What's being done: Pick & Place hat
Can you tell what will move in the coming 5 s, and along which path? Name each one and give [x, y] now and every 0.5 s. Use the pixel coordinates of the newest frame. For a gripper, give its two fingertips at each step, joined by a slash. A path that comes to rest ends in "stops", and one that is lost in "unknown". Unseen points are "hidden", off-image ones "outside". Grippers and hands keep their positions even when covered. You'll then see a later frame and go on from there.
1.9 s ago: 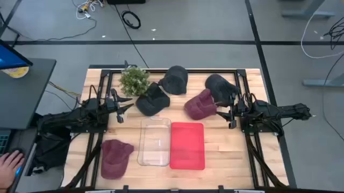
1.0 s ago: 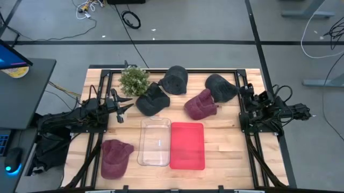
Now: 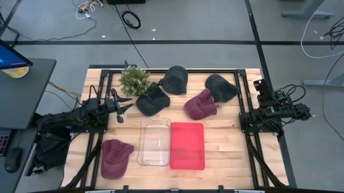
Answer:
robot's right gripper: [265, 88]/[262, 80] [249, 87]/[247, 79] [225, 99]/[225, 91] [217, 107]/[218, 99] [204, 111]/[205, 103] [204, 114]/[203, 106] [205, 113]/[204, 106] [204, 108]/[206, 102] [203, 108]/[205, 102] [202, 107]/[204, 101] [200, 108]/[201, 104]

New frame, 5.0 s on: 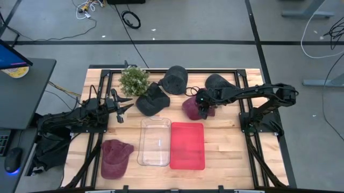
maroon cap: [198, 107] [197, 99] [191, 113] [189, 134] [187, 143] [187, 145] stops
robot's right gripper: [200, 108]/[201, 104] [202, 101]/[202, 101] [199, 116]/[199, 116] [197, 137]/[197, 137] [194, 143]/[194, 143] [194, 143]/[194, 142] [193, 145]/[192, 142] [195, 127]/[194, 124] [202, 107]/[203, 104] [215, 98]/[217, 95] [221, 92]/[224, 91]

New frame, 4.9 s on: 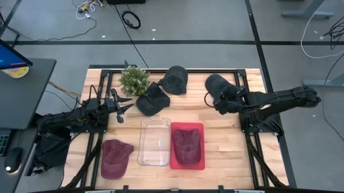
dark gray cap: [221, 88] [221, 88] [221, 88] [221, 87] [221, 86] [214, 87] [205, 92] [192, 116] [187, 136] [185, 142] [183, 142]
robot's right gripper: [221, 92]/[224, 91] [220, 93]/[225, 90] [215, 95]/[224, 91] [214, 96]/[223, 92] [217, 95]/[218, 95] [214, 96]/[215, 96] [203, 103]/[203, 103] [201, 126]/[201, 126] [201, 140]/[200, 139] [198, 142]/[197, 142] [196, 144]/[194, 142]

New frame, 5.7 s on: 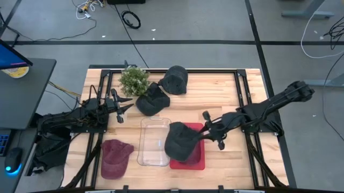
dark gray cap: [181, 142] [181, 142] [181, 142] [181, 142] [185, 143] [189, 144] stops
robot's right gripper: [198, 138]/[196, 134] [192, 138]/[190, 134] [181, 143]/[180, 139] [177, 148]/[176, 144] [190, 150]/[189, 146] [191, 150]/[190, 146] [182, 124]/[182, 120] [175, 113]/[175, 109] [171, 104]/[172, 96] [178, 104]/[179, 96] [184, 129]/[183, 121]

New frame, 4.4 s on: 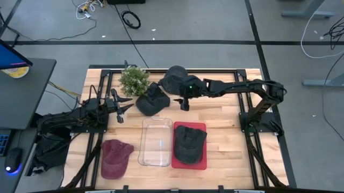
dark gray cap: [189, 144] [189, 144] [189, 144] [189, 144] [189, 145] [188, 145] [178, 143] [163, 142] [156, 143] [153, 141] [155, 144]
robot's right gripper: [175, 101]/[175, 92] [184, 125]/[183, 117] [185, 139]/[184, 131] [189, 147]/[188, 139] [186, 149]/[185, 144] [188, 147]/[188, 146] [179, 143]/[179, 143] [167, 144]/[167, 144] [160, 143]/[160, 143] [157, 143]/[157, 142] [159, 146]/[159, 145]

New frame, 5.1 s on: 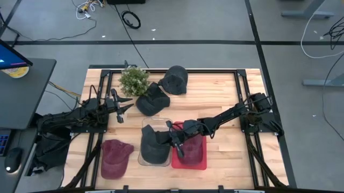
robot's right gripper: [159, 146]/[159, 145] [160, 148]/[158, 141] [161, 149]/[159, 141] [169, 129]/[169, 123] [173, 120]/[174, 114] [175, 101]/[177, 96] [180, 86]/[183, 82] [179, 83]/[183, 76] [179, 81]/[184, 74] [178, 82]/[182, 77] [181, 80]/[182, 79]

